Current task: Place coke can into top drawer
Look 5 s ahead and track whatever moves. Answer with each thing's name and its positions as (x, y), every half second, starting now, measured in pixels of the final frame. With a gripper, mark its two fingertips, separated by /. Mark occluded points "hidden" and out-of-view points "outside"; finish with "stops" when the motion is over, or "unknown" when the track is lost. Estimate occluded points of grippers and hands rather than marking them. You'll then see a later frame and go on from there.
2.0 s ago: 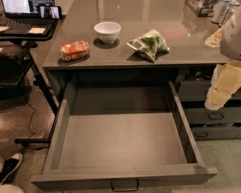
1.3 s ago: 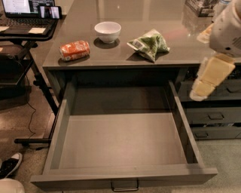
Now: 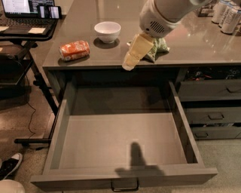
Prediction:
robot gripper: (127, 68)/(141, 22) (122, 70)/(137, 28) (112, 71)/(126, 32) (100, 72)/(112, 35) (94, 71)/(106, 36) (92, 70)/(104, 36) (85, 68)/(98, 37) (80, 66)/(93, 38) (75, 65)/(90, 38) (74, 62)/(85, 40) (75, 57)/(81, 43)

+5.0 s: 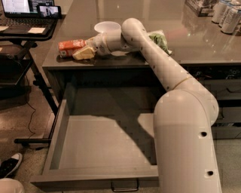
red coke can: (73, 48) (72, 46) (73, 46) (77, 48) (80, 54) (86, 82) (92, 111) (102, 121) (112, 118) (118, 112) (118, 108)
robot gripper: (75, 57)/(81, 43) (77, 55)/(81, 43) (78, 55)/(82, 43) (83, 57)/(86, 44) (87, 63)/(90, 49) (93, 89)/(95, 76) (99, 115)/(100, 103) (105, 124)/(110, 113) (113, 122)/(119, 111) (119, 117)/(124, 106) (120, 113)/(122, 104)

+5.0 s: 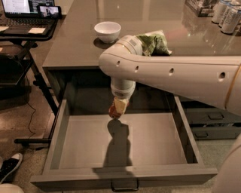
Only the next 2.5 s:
robot gripper: (120, 113)/(122, 104) (121, 112)/(121, 103) (121, 113)/(119, 104) (121, 114)/(117, 105) stops

